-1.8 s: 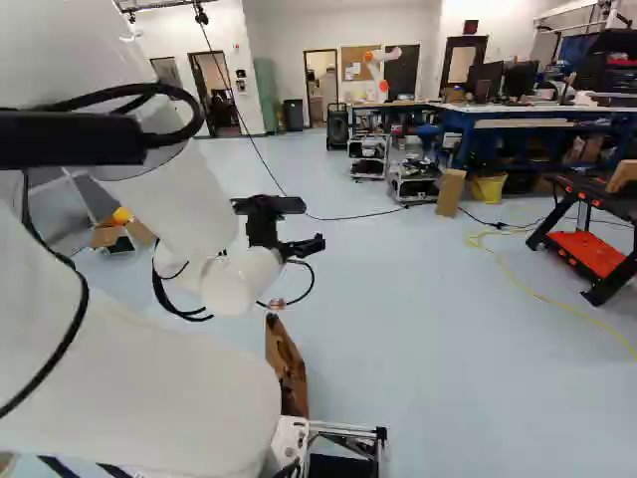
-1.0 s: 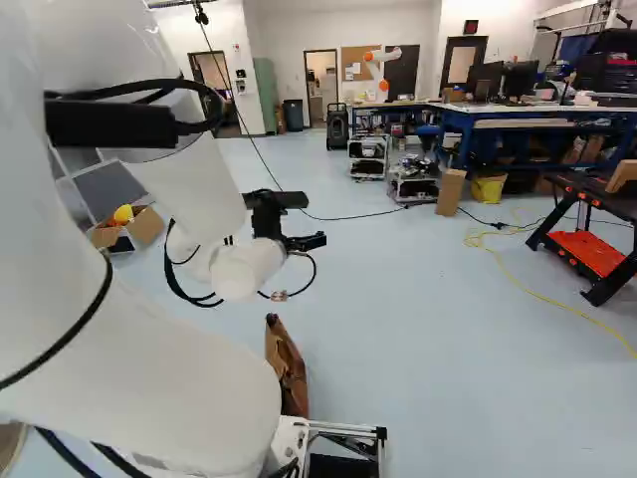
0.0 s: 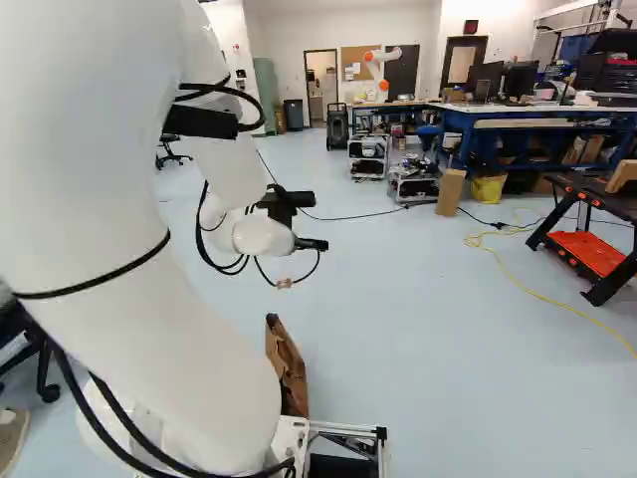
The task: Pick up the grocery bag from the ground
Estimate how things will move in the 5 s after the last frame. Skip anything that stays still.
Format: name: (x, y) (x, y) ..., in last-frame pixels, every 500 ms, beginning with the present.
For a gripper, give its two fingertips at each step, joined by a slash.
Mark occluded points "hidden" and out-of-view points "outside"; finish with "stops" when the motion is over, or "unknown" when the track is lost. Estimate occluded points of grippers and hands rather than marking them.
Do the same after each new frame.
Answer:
robot's right gripper: (284, 249)/(323, 250) (286, 277)/(323, 277) (275, 306)/(312, 304) (266, 331)/(303, 326) (271, 337)/(305, 333) (272, 347)/(305, 342) (272, 358)/(304, 352) (273, 359)/(305, 354) (276, 360)/(302, 356) (288, 360)/(291, 360) (289, 360)/(290, 360)

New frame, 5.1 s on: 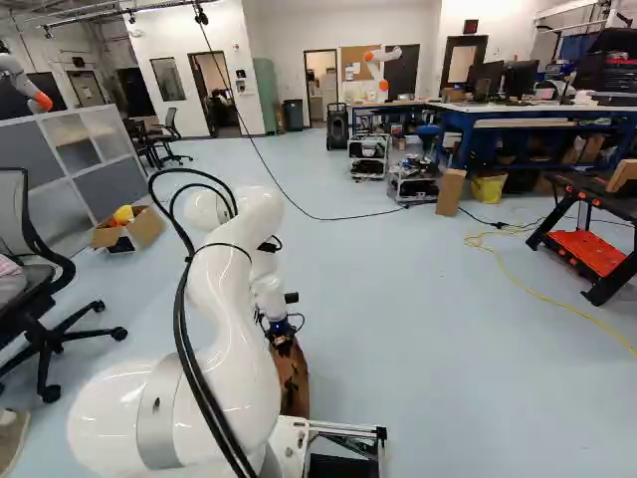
brown paper grocery bag: (289, 375) (294, 371) (287, 362) (284, 351) (278, 334) (272, 319) (268, 308) (268, 305) (271, 298) (276, 291) (288, 277)
robot's right gripper: (289, 359)/(290, 359) (287, 352)/(288, 351) (281, 342)/(282, 342) (276, 330)/(277, 329) (269, 320)/(270, 320) (263, 307)/(264, 306) (260, 297)/(261, 296) (260, 296)/(262, 295) (263, 290)/(265, 289) (270, 278)/(272, 278) (281, 261)/(282, 261)

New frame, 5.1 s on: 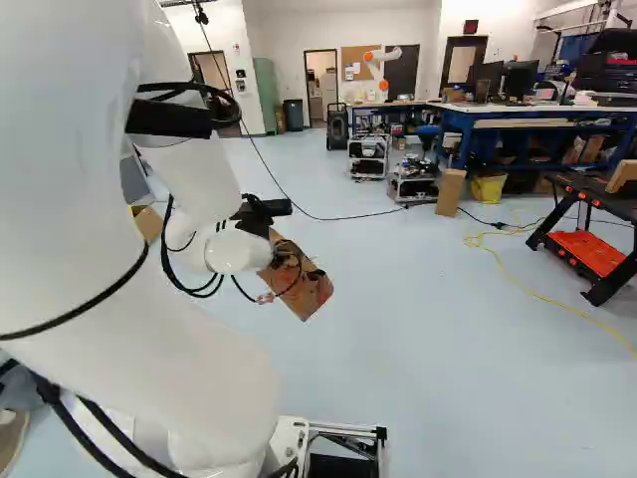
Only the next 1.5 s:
brown paper grocery bag: (291, 274) (306, 264) (310, 261) (315, 258)
robot's right gripper: (283, 258)/(285, 258) (292, 246)/(294, 246) (298, 239)/(299, 239) (299, 237)/(301, 237)

